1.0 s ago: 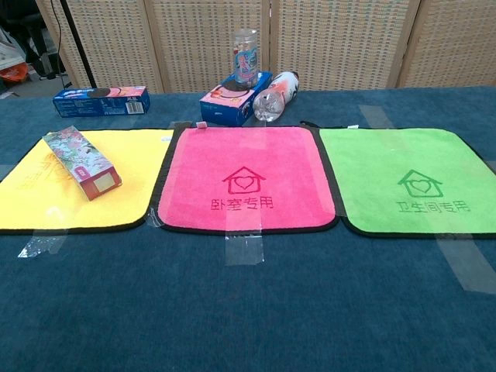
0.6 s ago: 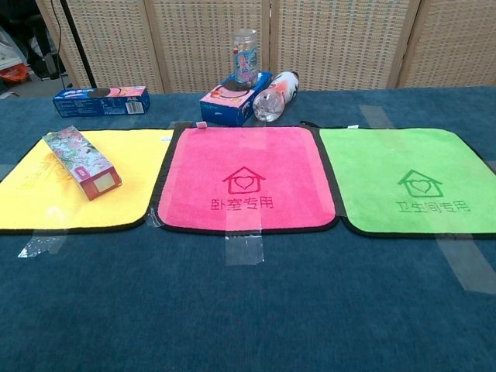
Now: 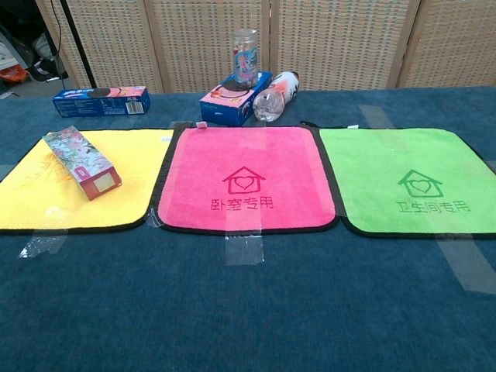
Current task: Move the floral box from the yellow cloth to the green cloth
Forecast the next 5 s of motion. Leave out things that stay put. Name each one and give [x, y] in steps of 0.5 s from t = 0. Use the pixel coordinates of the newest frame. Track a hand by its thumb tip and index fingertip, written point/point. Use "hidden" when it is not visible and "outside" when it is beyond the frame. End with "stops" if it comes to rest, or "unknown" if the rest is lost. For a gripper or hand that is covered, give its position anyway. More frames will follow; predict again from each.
floral box: [82, 163] [82, 163] [82, 163] [105, 164] [134, 168] [171, 171] [205, 172] [239, 175] [265, 174] stops
left robot hand: outside [5, 119]/[2, 105] [40, 128]/[40, 112] [95, 128]/[91, 109] [143, 132]/[135, 111] [190, 133]/[177, 111] [226, 135]/[210, 113] [264, 136]/[246, 114] [296, 134]/[265, 113] [255, 93]/[237, 67] [105, 69]/[105, 28]

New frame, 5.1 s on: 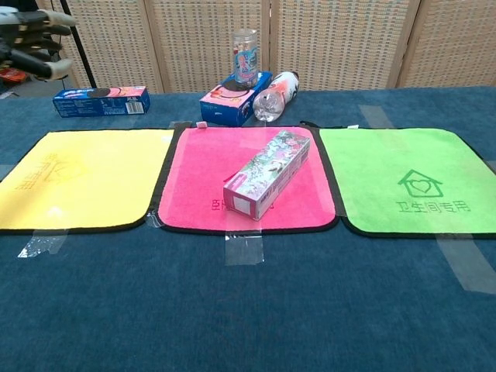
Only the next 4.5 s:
floral box: [267, 174] [267, 174] [267, 174] [267, 174] [270, 172] [298, 165] [357, 155] [402, 153] [416, 153] [419, 153]
right robot hand: outside [443, 150]/[364, 72] [278, 133]/[216, 150] [237, 148]/[196, 162] [246, 164]/[223, 180] [289, 160]/[281, 183] [353, 150]/[350, 176] [400, 146]/[394, 175] [419, 140]/[405, 176] [462, 72]/[413, 106]

